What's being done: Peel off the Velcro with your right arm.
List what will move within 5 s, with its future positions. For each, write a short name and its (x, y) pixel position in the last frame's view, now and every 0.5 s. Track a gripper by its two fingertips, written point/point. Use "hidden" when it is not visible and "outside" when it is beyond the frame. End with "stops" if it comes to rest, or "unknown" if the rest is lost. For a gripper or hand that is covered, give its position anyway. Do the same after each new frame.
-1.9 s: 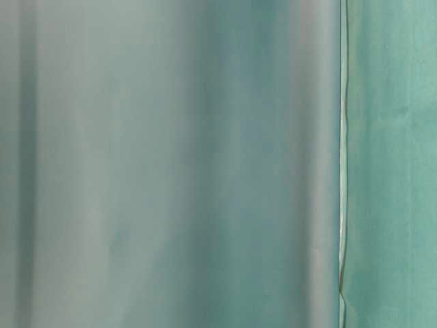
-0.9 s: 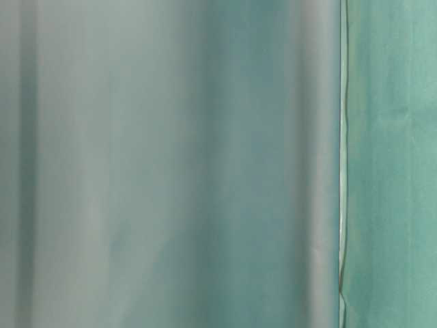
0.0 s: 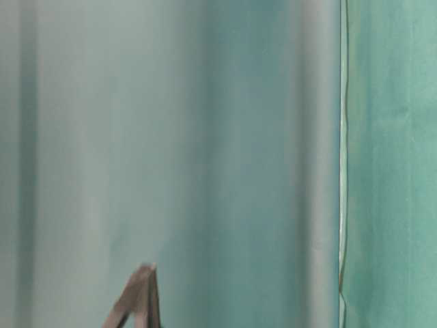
black Velcro strap: hidden hidden hidden hidden hidden hidden hidden hidden (370, 140) (297, 158) (235, 179)
left gripper: (146, 265)/(153, 266) (183, 206)/(190, 209) (234, 171)/(240, 175) (277, 173)/(282, 178) outside outside outside outside (380, 159)/(384, 164) (308, 176)/(315, 183) (243, 188)/(254, 195)

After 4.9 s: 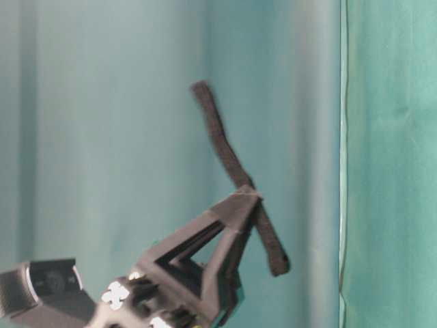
black Velcro strap: (241, 178) (207, 182) (188, 183) (186, 183) (186, 185) (184, 187) (187, 188) (188, 188) (189, 185) (195, 189) (195, 190)
left gripper: (249, 188)/(259, 195) (213, 189)/(228, 195) (193, 188)/(210, 195) (191, 189)/(209, 196) (192, 190)/(210, 197) (190, 189)/(208, 196) (193, 190)/(210, 196) (194, 190)/(212, 197) (195, 189)/(212, 196) (201, 193)/(218, 199) (202, 193)/(218, 200)
right gripper: outside (100, 28)/(154, 0) (108, 45)/(161, 19) (121, 75)/(174, 52) (128, 93)/(184, 71) (132, 104)/(192, 80) (136, 108)/(196, 84) (141, 112)/(202, 89) (147, 109)/(206, 86) (129, 90)/(180, 70) (135, 100)/(187, 81)

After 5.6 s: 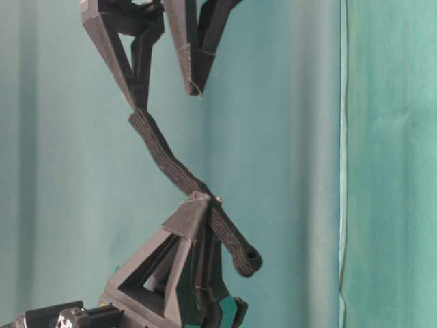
black Velcro strap: (195, 191) (196, 191) (195, 191) (202, 191) (204, 191) (206, 191) (207, 190) (207, 190) (207, 189) (208, 185) (211, 182)
left gripper: (202, 194)/(218, 200) (207, 194)/(223, 201) (202, 193)/(218, 199) (210, 192)/(225, 198) (213, 191)/(228, 198) stops
right gripper: (141, 112)/(195, 95) (139, 116)/(195, 98) (164, 122)/(220, 105) (159, 125)/(210, 113) (157, 125)/(192, 118) (157, 125)/(173, 123) (164, 131)/(173, 130) (176, 140)/(185, 139) (187, 149)/(197, 149) (212, 165)/(222, 164) (252, 182)/(262, 179)

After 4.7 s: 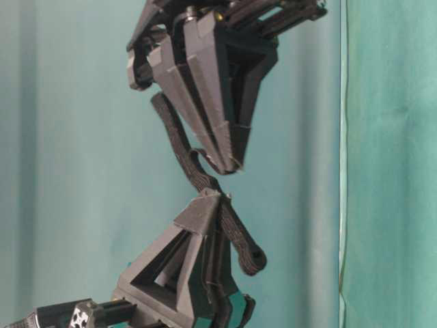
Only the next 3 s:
black Velcro strap: (208, 183) (214, 181) (218, 178) (220, 177) (219, 174) (217, 179) (214, 191)
left gripper: (214, 191)/(228, 197) (214, 190)/(228, 196) (215, 190)/(229, 197) (215, 190)/(229, 196) (213, 190)/(228, 196) (214, 195)/(228, 202) (216, 206)/(231, 212)
right gripper: (225, 172)/(234, 171) (268, 189)/(279, 184) (304, 181)/(315, 176) (325, 170)/(335, 164) (317, 147)/(328, 141) (296, 118)/(323, 99) (268, 89)/(327, 49)

